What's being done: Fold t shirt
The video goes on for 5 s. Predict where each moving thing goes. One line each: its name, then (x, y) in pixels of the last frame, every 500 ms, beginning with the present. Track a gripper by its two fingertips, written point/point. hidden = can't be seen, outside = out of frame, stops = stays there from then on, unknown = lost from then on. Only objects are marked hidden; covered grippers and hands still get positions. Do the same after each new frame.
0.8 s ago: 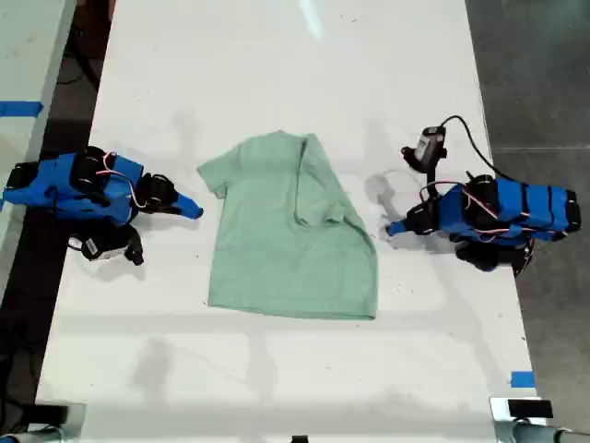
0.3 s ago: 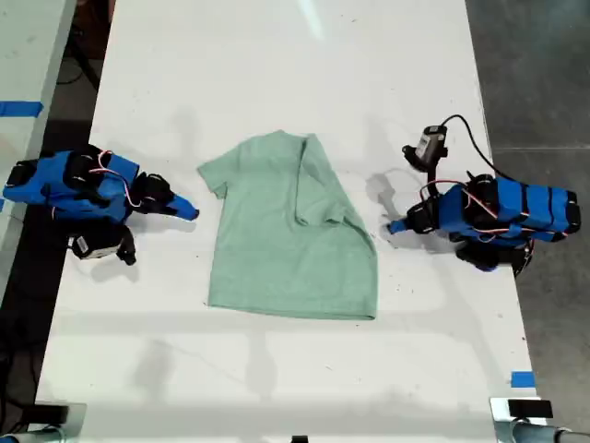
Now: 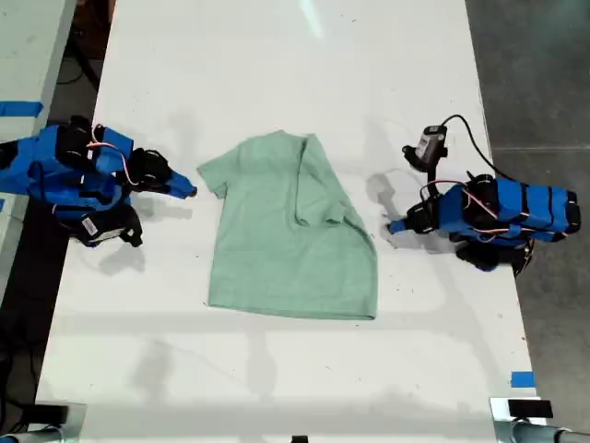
light green t-shirt: (289, 234) (289, 234) (289, 234) (292, 238) (293, 240) stops
robot's left gripper: (191, 199)/(193, 199) (203, 156)/(216, 155) (210, 162)/(211, 162) (263, 154)/(263, 154) (288, 205)/(291, 206) (275, 179)/(283, 180) (204, 157)/(204, 157) (205, 195)/(205, 195) (204, 186)/(205, 186) stops

